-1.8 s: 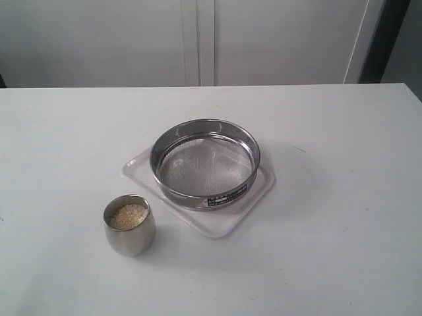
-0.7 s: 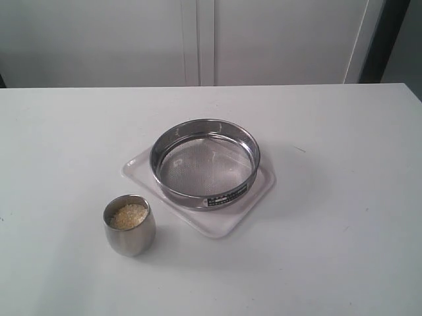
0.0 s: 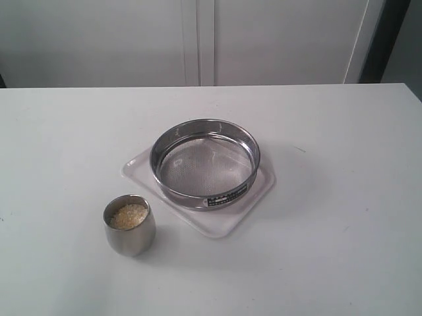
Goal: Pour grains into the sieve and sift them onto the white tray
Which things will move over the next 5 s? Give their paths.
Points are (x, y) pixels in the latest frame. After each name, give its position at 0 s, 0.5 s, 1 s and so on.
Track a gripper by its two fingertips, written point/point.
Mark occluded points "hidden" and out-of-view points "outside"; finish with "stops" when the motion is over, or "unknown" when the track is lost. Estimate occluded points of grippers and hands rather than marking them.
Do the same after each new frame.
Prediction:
robot's left gripper: outside outside (29, 109)/(46, 119) (39, 117)/(84, 144) (112, 148)/(152, 184) (123, 174)/(160, 207) (127, 196)/(162, 228) (127, 199)/(162, 234) (129, 190)/(164, 223) (129, 191)/(164, 224) (127, 207)/(162, 239)

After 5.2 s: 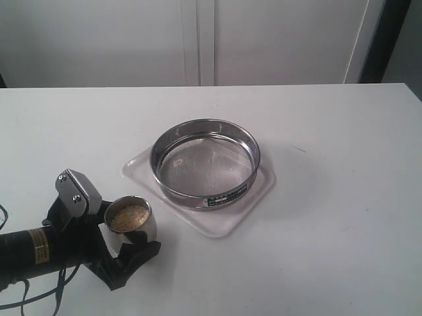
small steel cup: (130, 226) (131, 226) (131, 226) (123, 218) (112, 200) (116, 167) (125, 130) (135, 101) (151, 100) (160, 105) (166, 113)
yellow and white grains: (129, 218) (130, 219) (131, 219) (122, 211) (110, 194) (116, 161) (125, 124) (137, 95) (156, 95) (168, 102) (175, 113)
robot's left gripper: (128, 211)/(162, 242) (131, 211)/(160, 238) (130, 210)/(159, 237) (121, 204)/(153, 228) (111, 187)/(145, 210) (101, 131)/(140, 149) (93, 89)/(137, 109) (125, 87)/(165, 110) (136, 82)/(175, 108) (152, 83)/(186, 116) (157, 89)/(185, 127)

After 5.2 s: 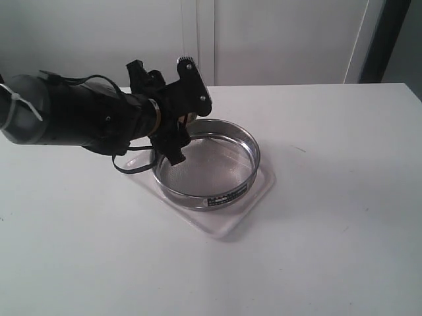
small steel cup: (169, 116) (169, 123) (171, 128) (172, 134) (172, 141) (173, 141) (174, 140) (174, 137) (175, 132) (176, 124) (178, 117)
yellow and white grains: (178, 118) (177, 130) (183, 140) (188, 151) (191, 167) (194, 173) (197, 175) stops
robot's left gripper: (164, 88)/(189, 127) (163, 102)/(180, 143) (174, 108)/(185, 153) (172, 109)/(180, 154) (172, 123)/(176, 168) (176, 123)/(175, 166) (184, 117)/(178, 160) (189, 115)/(176, 156) (196, 110)/(177, 149) (200, 101)/(175, 136) (199, 94)/(167, 125)

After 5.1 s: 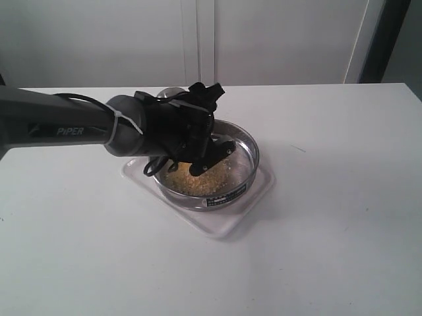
small steel cup: (178, 115) (183, 111) (188, 107) (197, 95) (197, 91) (177, 74) (142, 57) (130, 67) (109, 73) (87, 96) (74, 122)
robot's left gripper: (198, 94)/(166, 125) (217, 94)/(179, 117) (212, 88)/(175, 113) (217, 71)/(183, 102) (218, 63)/(189, 101) (187, 42)/(176, 93) (135, 34)/(159, 81) (118, 51)/(155, 84) (95, 58)/(138, 79) (77, 81)/(120, 93) (61, 117)/(104, 130)

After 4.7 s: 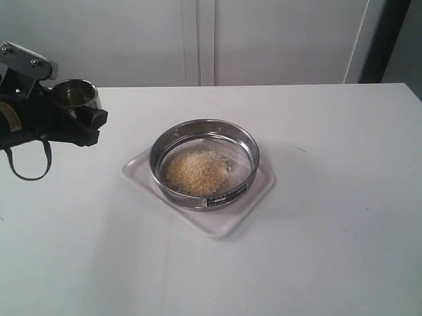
small steel cup: (78, 107) (72, 133) (64, 140) (70, 155) (71, 166) (68, 176) stops
robot's left gripper: (64, 97)/(108, 109) (59, 123)/(102, 134) (49, 132)/(94, 138) (57, 148)/(100, 152) (58, 157)/(100, 161) (56, 168)/(98, 170) (50, 167)/(101, 169) (40, 157)/(94, 157) (24, 142)/(82, 145) (16, 157)/(19, 157) outside

